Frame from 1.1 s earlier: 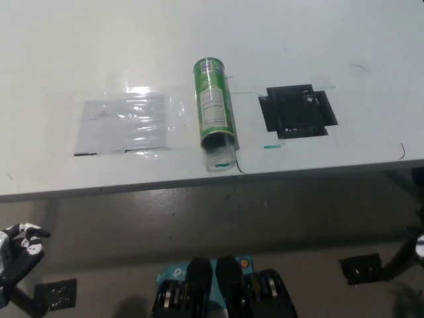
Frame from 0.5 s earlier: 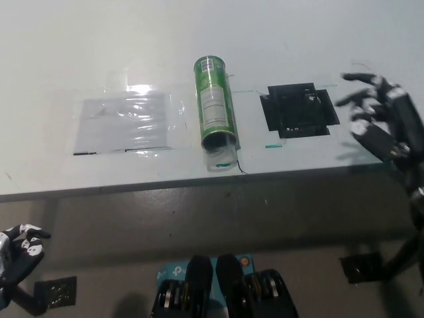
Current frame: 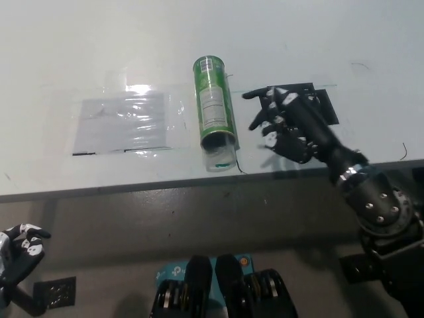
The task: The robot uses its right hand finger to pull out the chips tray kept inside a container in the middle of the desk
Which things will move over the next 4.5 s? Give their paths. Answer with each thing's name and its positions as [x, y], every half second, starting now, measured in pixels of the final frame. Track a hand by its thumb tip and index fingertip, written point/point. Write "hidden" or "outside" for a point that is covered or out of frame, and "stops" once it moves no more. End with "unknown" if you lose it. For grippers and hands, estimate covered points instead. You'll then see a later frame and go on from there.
clear plastic chips tray: [217, 126] [217, 126] [217, 126] [217, 127] [218, 133] [218, 137] [221, 158] [221, 168] stops
left robot hand: [30, 233]/[51, 237] [31, 230]/[51, 233] [30, 223]/[48, 226] [26, 215]/[46, 219] [23, 209]/[42, 214] [23, 207]/[43, 211] [22, 206]/[42, 210] [21, 206]/[41, 210] [22, 215]/[42, 219] [23, 219]/[43, 223]
right robot hand: [265, 123]/[242, 96] [236, 124]/[214, 114] [225, 135]/[202, 127] [234, 145]/[208, 144] [239, 172]/[218, 169] [239, 178]/[217, 175] [242, 211]/[218, 197] [241, 223]/[218, 211] [247, 203]/[225, 170] [310, 185]/[293, 146]

